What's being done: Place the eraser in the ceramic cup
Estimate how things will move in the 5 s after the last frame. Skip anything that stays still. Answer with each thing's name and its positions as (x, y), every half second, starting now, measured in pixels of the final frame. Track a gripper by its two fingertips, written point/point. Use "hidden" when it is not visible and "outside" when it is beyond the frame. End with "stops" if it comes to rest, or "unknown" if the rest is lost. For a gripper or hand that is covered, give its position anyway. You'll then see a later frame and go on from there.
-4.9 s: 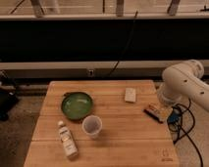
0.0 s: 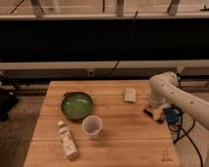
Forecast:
robot's right gripper: (155, 120)/(144, 103) (155, 120)/(145, 103) (153, 118)/(146, 106) (152, 115)/(147, 108) (149, 112)/(148, 110) (151, 115)/(146, 108) (149, 113)/(147, 110) (148, 112)/(146, 110) (148, 113)/(145, 110) stops

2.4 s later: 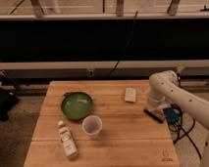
robot's right gripper: (151, 115)/(146, 108) (149, 113)/(147, 110) (148, 112)/(147, 110) (148, 113)/(146, 110) (148, 113)/(145, 110) (147, 113)/(145, 110) (151, 115)/(143, 105) (153, 110)/(144, 94) (156, 116)/(149, 99) (155, 121)/(150, 103) (155, 123)/(152, 105)

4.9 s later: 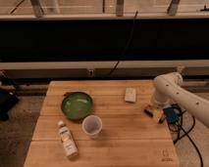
black and orange eraser: (155, 114) (155, 114) (155, 113) (155, 113) (154, 111) (147, 105) (139, 102) (133, 103) (127, 106) (119, 111) (112, 116)
robot's right gripper: (155, 123)/(152, 104) (156, 124)/(154, 106) (155, 122)/(154, 107) (155, 117)/(154, 113) (153, 113)/(153, 111) (145, 107)/(145, 106) (137, 104)/(136, 103) (133, 105)/(132, 104) (124, 108)/(123, 107) (117, 112)/(116, 111) (112, 118)/(111, 117)

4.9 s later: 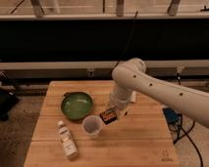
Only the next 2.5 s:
black and orange eraser: (113, 114) (106, 122) (100, 126) (97, 127) (92, 128) (89, 127)
robot's right gripper: (113, 117)/(112, 116) (105, 125)/(103, 123) (101, 128)/(99, 127) (97, 129)/(96, 128) (92, 129)/(91, 128) (89, 129)/(87, 128)

